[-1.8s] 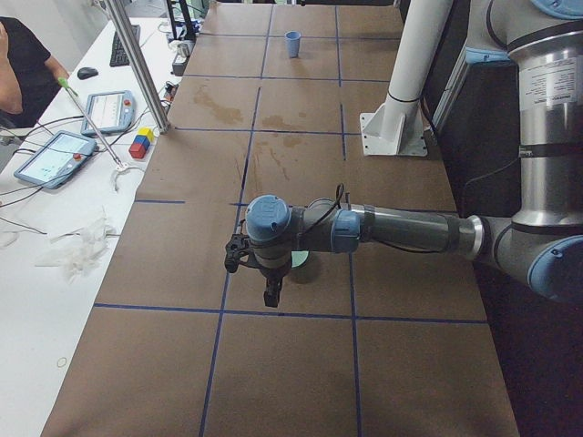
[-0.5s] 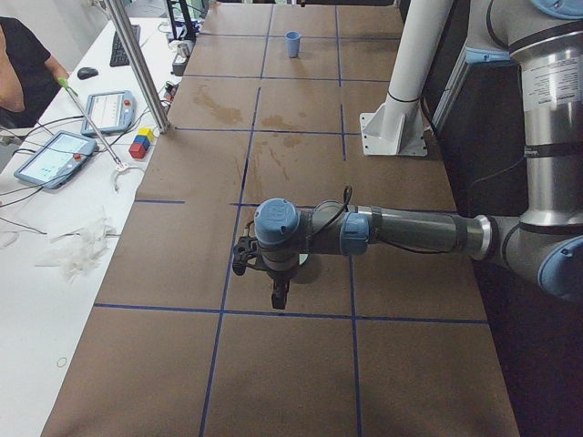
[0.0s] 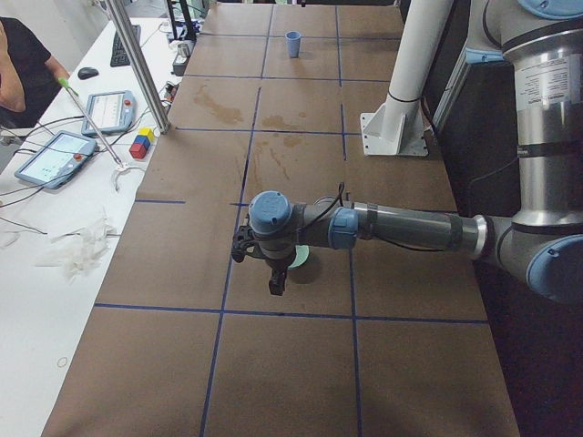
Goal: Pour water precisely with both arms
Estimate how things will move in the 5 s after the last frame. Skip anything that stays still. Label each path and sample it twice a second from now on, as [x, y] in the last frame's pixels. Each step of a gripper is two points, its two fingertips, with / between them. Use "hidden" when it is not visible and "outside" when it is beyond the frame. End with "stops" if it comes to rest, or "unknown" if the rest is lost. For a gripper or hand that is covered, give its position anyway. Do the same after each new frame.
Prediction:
light green bowl: [291, 257] [291, 257] [291, 257] [291, 257] [290, 255] [290, 251] [285, 208] [283, 168] [292, 141] [294, 129] [291, 128]
robot's left gripper: [281, 289]/[287, 258] [279, 270]/[283, 243] [286, 272]/[288, 247] [288, 278]/[290, 255] [290, 275]/[291, 266] [289, 265]/[289, 263] [282, 224]/[282, 223] [285, 173]/[286, 172] [296, 146]/[296, 146] [293, 137]/[293, 137] [291, 136]/[291, 136]

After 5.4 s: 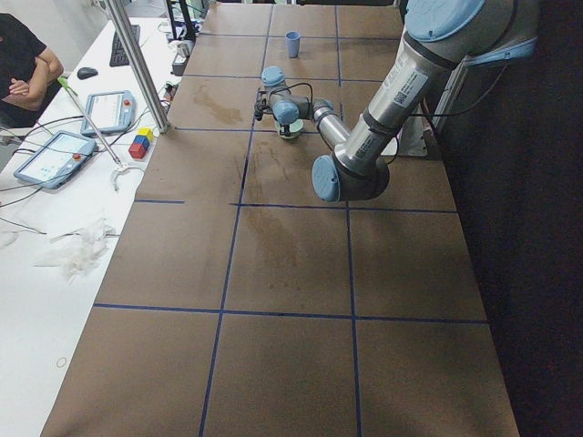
robot's left gripper: [289, 136]/[290, 136] [290, 135]/[290, 134] [290, 137]/[291, 130] [287, 128]/[290, 112] [289, 124]/[291, 107] [289, 124]/[291, 106] stops
robot's right gripper: [303, 7]/[299, 0] [305, 7]/[301, 1] [305, 7]/[301, 1] [304, 7]/[300, 1] [303, 16]/[301, 10] [302, 26]/[300, 20] [303, 35]/[302, 28] [302, 38]/[302, 29] [301, 41]/[301, 31] [300, 46]/[301, 37] [299, 49]/[299, 39]

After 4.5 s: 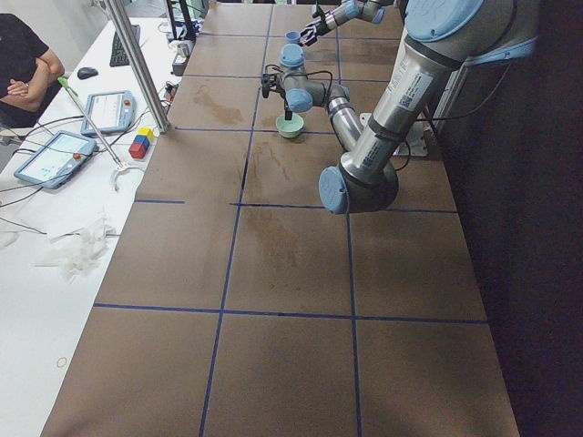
blue cup: [292, 45] [292, 45] [292, 45] [292, 45] [292, 45] [292, 45] [292, 45] [290, 46] [286, 48] [281, 51] hidden
robot's right gripper: [300, 46]/[300, 37] [299, 49]/[299, 39] [296, 49]/[297, 40] [295, 50]/[295, 41] [294, 52]/[295, 43] [294, 53]/[295, 44] [293, 52]/[293, 43] [290, 52]/[291, 42] [288, 51]/[289, 42] [280, 53]/[280, 44] [272, 67]/[270, 58]

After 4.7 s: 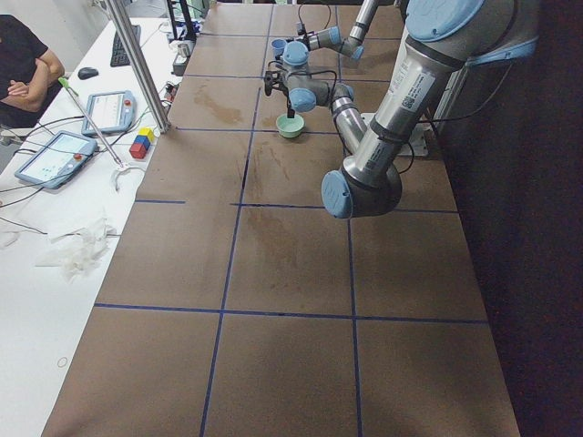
robot's right gripper: [276, 58]/[276, 50] [270, 73]/[268, 63] [277, 79]/[274, 67] [285, 91]/[281, 78] [287, 98]/[283, 84] [287, 102]/[282, 86] stops

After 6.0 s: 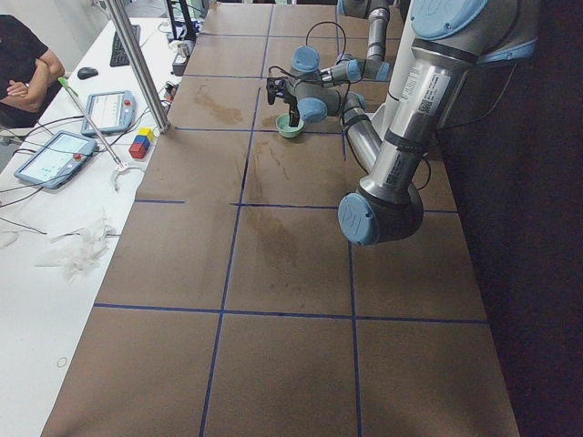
robot's right gripper: [285, 101]/[283, 86] [285, 91]/[284, 79] [282, 73]/[283, 63] [283, 56]/[285, 48] [283, 49]/[286, 41] [283, 48]/[286, 40] [282, 51]/[284, 43] [283, 49]/[285, 42] [284, 48]/[286, 41] [285, 44]/[287, 36] [284, 37]/[285, 29]

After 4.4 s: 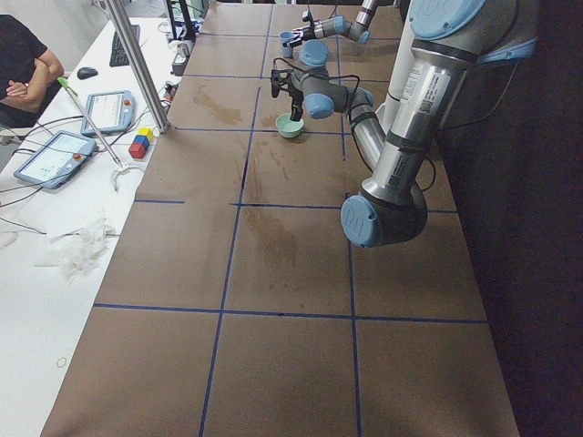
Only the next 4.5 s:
robot's left gripper: [293, 119]/[292, 97] [293, 119]/[292, 97] [294, 121]/[294, 99] [296, 128]/[295, 108] [294, 133]/[292, 115] [294, 141]/[293, 125] [293, 143]/[292, 128] [295, 142]/[295, 127] [296, 138]/[296, 134] [293, 134]/[293, 133]
robot's right gripper: [284, 46]/[286, 38] [284, 39]/[286, 31] [283, 31]/[284, 24] [279, 21]/[280, 13] [276, 9]/[276, 1] outside outside stops

